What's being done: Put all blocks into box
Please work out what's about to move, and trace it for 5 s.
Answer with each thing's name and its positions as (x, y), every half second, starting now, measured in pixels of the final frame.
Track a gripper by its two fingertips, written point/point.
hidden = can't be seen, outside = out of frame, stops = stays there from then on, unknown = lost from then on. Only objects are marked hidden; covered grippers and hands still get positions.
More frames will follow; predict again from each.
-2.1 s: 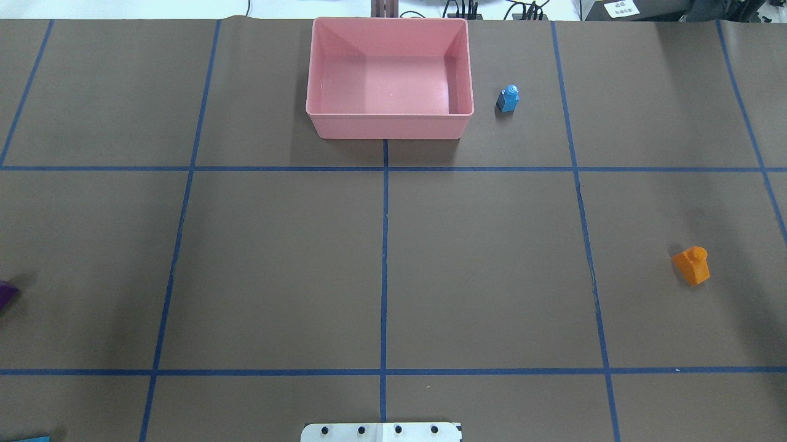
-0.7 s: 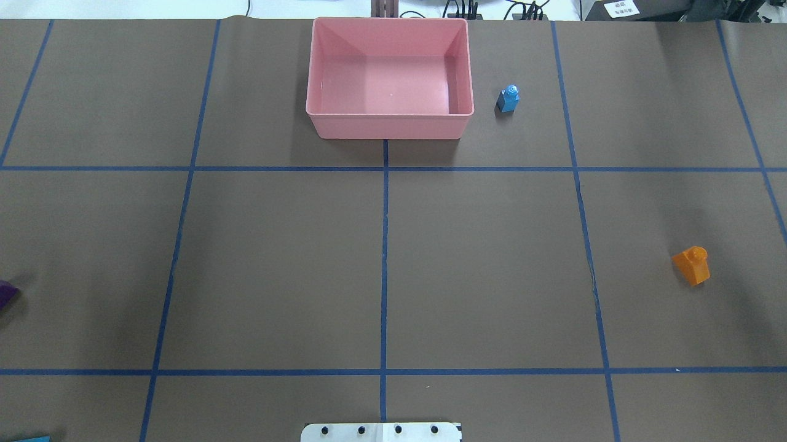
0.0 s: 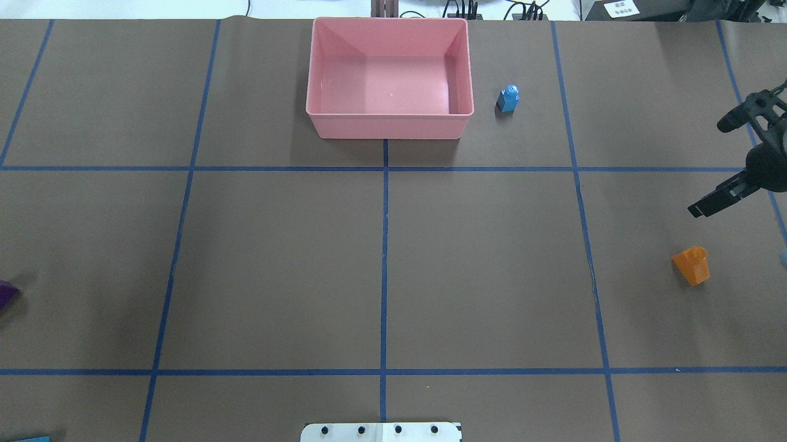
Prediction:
orange block: (691, 265) (691, 265) (691, 265) (696, 261) (646, 204) (557, 109) (481, 46) (438, 64) (423, 106) stops
robot's right gripper: (693, 213)/(727, 190) (677, 242)/(711, 222) (672, 261)/(698, 246) (689, 269)/(702, 262) (639, 192)/(652, 185) (543, 88)/(559, 84) (466, 35)/(483, 33) (430, 63)/(448, 61) (423, 69)/(466, 63) (451, 53)/(497, 46) (520, 69)/(566, 60)

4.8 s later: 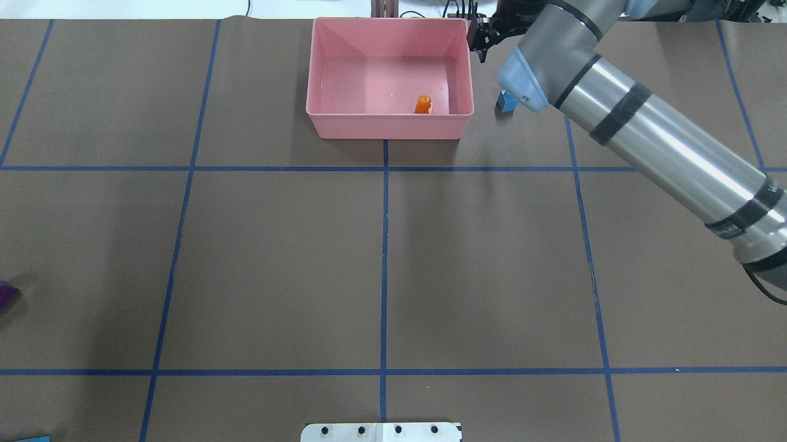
purple block: (5, 295) (5, 295) (5, 295) (5, 295) (5, 294) (5, 294) (25, 271) (118, 198) (197, 137) (291, 69) (332, 52)
robot's left gripper: outside outside outside outside outside/(1, 306) outside/(1, 302) (25, 260)/(39, 267) (111, 189)/(129, 189) (225, 98)/(244, 93) (310, 37)/(328, 31) (327, 49)/(345, 44)
robot's right gripper: (492, 62)/(538, 53) (581, 89)/(629, 79) (639, 128)/(689, 114) (653, 139)/(703, 125) (653, 140)/(703, 126) (652, 140)/(701, 127) (641, 133)/(690, 120) (625, 120)/(673, 107) (607, 109)/(650, 98) (597, 106)/(639, 96) (572, 95)/(614, 85)

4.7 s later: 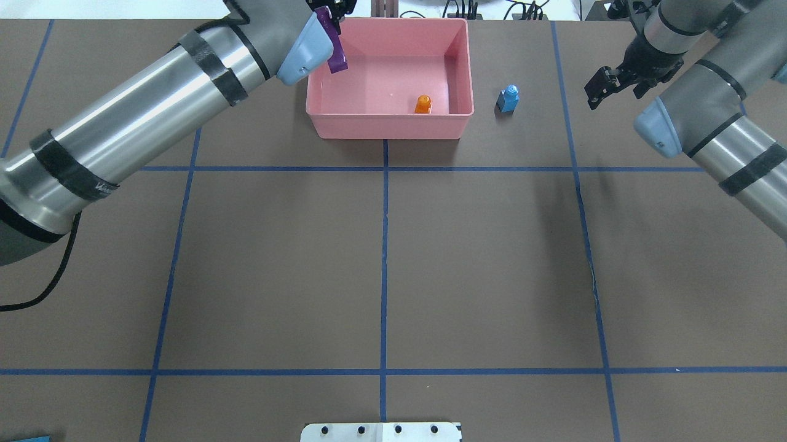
purple block: (331, 41) (333, 60) (335, 79) (337, 98) stops
small blue block: (508, 98) (508, 98) (508, 98) (508, 98) (509, 98) (510, 98) (519, 86) (517, 56) (495, 16) (449, 31) (448, 67)
robot's left gripper: (321, 41)/(338, 36) (325, 52)/(352, 45) (276, 32)/(324, 26) (142, 30)/(186, 32) (111, 44)/(154, 49) (111, 46)/(154, 51) (110, 47)/(153, 52) (76, 77)/(119, 83) (65, 89)/(109, 95) (66, 90)/(110, 96) (60, 96)/(105, 102)
robot's right gripper: (589, 104)/(631, 94) (560, 88)/(602, 79) (535, 77)/(576, 70) (502, 81)/(541, 78) (496, 94)/(534, 91) (501, 100)/(525, 97) (508, 97)/(522, 96) (531, 51)/(546, 51) (486, 17)/(501, 22) (438, 32)/(454, 37) (443, 27)/(485, 32)

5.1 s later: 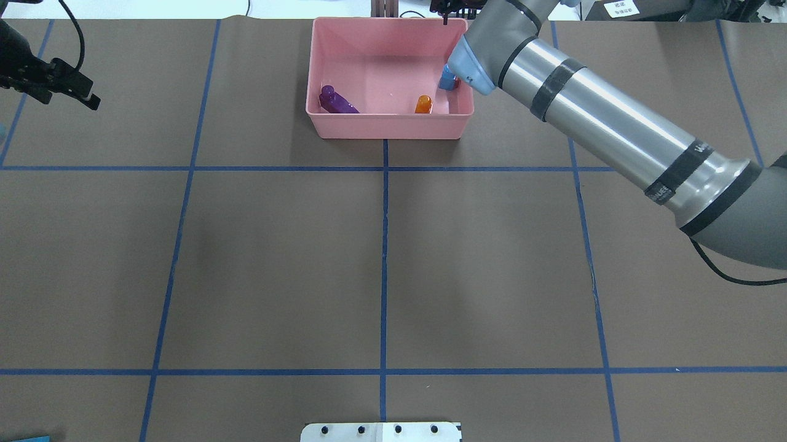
long blue block: (32, 440) (32, 440) (32, 440) (32, 440) (32, 440) (32, 440) (32, 440) (30, 440) (36, 424) (64, 376) (92, 327)
robot's left gripper: (54, 102)/(99, 107) (29, 139)/(76, 144) (23, 231)/(68, 247) (9, 332)/(47, 361) outside/(13, 441) outside outside outside outside (24, 428)/outside (67, 360)/(82, 368)
robot's right gripper: (450, 22)/(495, 26) (515, 26)/(564, 26) (623, 81)/(676, 76) (683, 132)/(739, 125) (692, 140)/(748, 133) stops

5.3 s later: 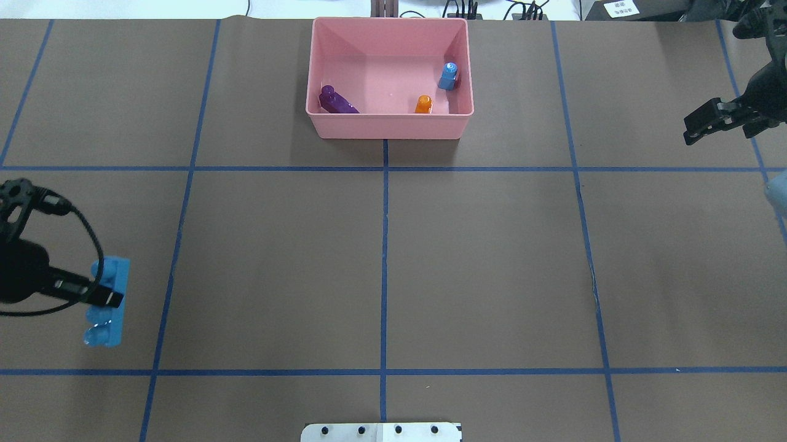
long blue block: (107, 301) (192, 202) (277, 102) (331, 52) (345, 65) (359, 77) (365, 82) stops
robot's left gripper: (108, 295)/(124, 300) (200, 170)/(219, 170) (283, 71)/(302, 69) (332, 26)/(349, 22) (335, 33)/(368, 26) (329, 44)/(375, 34) (277, 74)/(324, 72) (189, 117)/(233, 128) (68, 149)/(106, 172) (33, 153)/(68, 179) (32, 153)/(67, 179)
robot's right gripper: (688, 140)/(744, 133) (688, 140)/(744, 132) (688, 141)/(743, 132) (686, 141)/(740, 133) (688, 140)/(741, 132) (747, 140)/outside outside outside outside outside outside

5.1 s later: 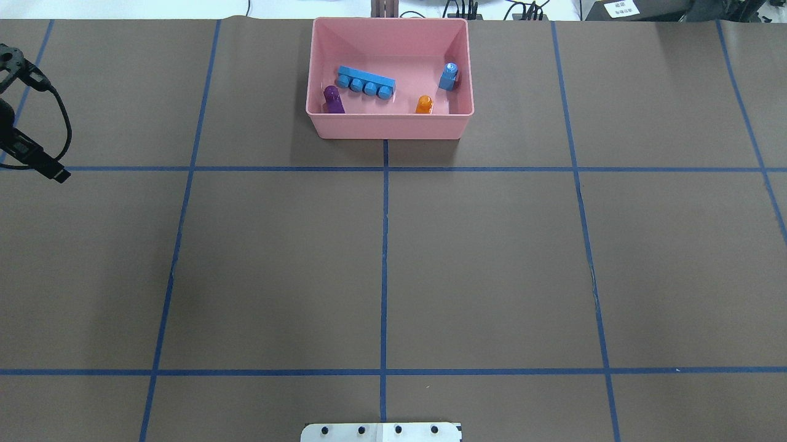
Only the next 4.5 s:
robot's left gripper: (31, 153)/(66, 180) (29, 155)/(64, 182) (29, 155)/(64, 182) (29, 154)/(64, 182) (30, 154)/(65, 181) (30, 154)/(65, 182) (31, 155)/(66, 183) (30, 156)/(66, 183) (31, 156)/(65, 183) (16, 162)/(58, 183)

